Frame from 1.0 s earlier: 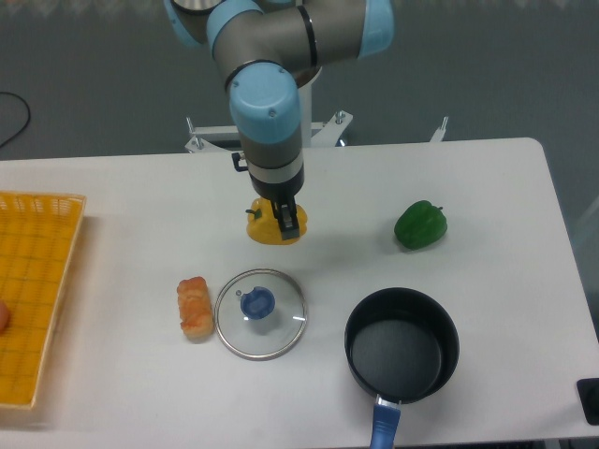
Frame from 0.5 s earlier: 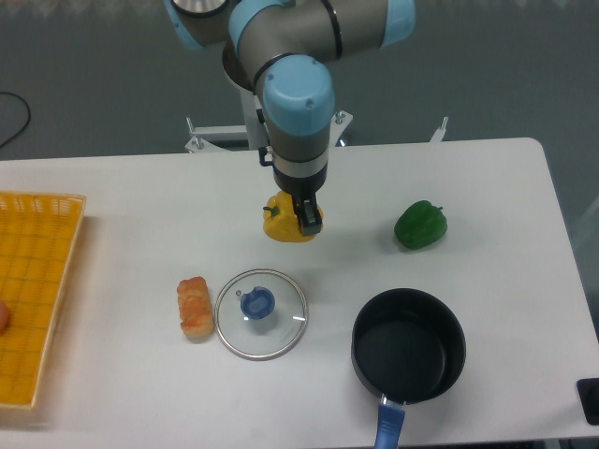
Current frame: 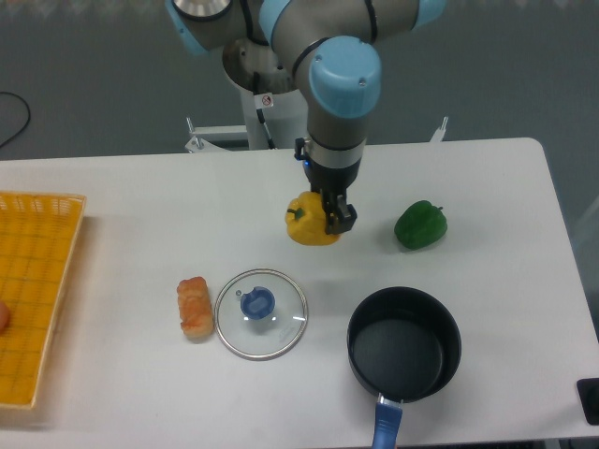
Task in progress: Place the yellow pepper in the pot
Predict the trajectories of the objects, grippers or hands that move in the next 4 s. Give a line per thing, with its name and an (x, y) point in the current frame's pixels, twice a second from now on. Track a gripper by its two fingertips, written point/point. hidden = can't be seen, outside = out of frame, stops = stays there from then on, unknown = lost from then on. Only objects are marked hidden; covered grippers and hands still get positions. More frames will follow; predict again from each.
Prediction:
yellow bell pepper: (313, 219) (348, 245) (374, 272) (389, 302) (396, 316) (403, 330) (400, 329) (411, 329) (402, 326)
gripper: (328, 226)/(317, 201) (371, 241)/(355, 218) (392, 279)/(371, 258) (411, 303)/(386, 283) (419, 323)/(395, 303) (424, 333)/(400, 312) (420, 331)/(395, 310) (428, 333)/(389, 301) (428, 331)/(386, 295)

